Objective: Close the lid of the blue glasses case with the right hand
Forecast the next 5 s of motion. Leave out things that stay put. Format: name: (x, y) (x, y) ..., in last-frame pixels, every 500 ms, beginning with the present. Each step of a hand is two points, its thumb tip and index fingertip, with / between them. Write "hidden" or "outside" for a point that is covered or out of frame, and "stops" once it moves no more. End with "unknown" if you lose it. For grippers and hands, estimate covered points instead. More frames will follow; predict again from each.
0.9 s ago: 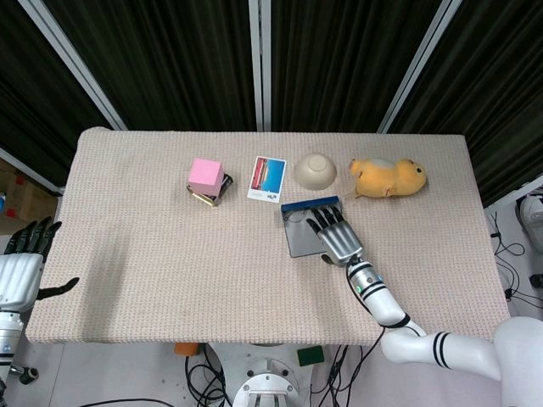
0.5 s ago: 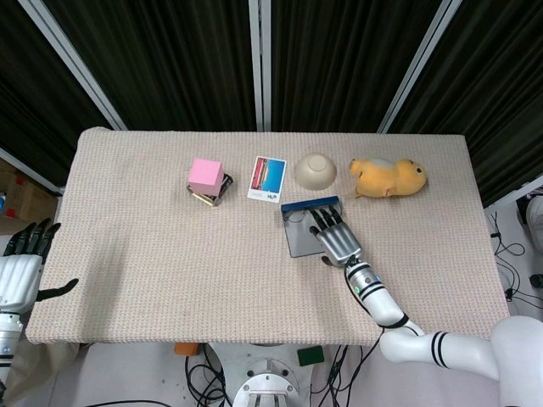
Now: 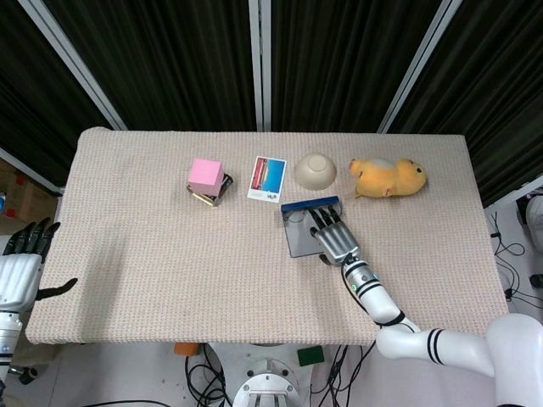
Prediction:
blue glasses case: (314, 226) (313, 225) (310, 219) (310, 212) (309, 209) (322, 222) (341, 247) (339, 228) (346, 223) (350, 220) (350, 220)
left robot hand: (77, 279)/(59, 223) (74, 279)/(59, 222) (74, 279)/(59, 223) (76, 281)/(61, 225) (76, 280)/(62, 224) (79, 282)/(65, 225) (82, 284)/(70, 227) (80, 280)/(66, 224) (78, 280)/(64, 224) stops
right robot hand: (320, 255)/(311, 229) (319, 253)/(309, 227) (311, 244)/(305, 223) (310, 234)/(305, 214) (309, 229)/(306, 210) (322, 242)/(321, 223) (344, 263)/(343, 242) (339, 238)/(339, 221) (349, 233)/(346, 211) (354, 230)/(345, 195) (381, 239)/(374, 195)

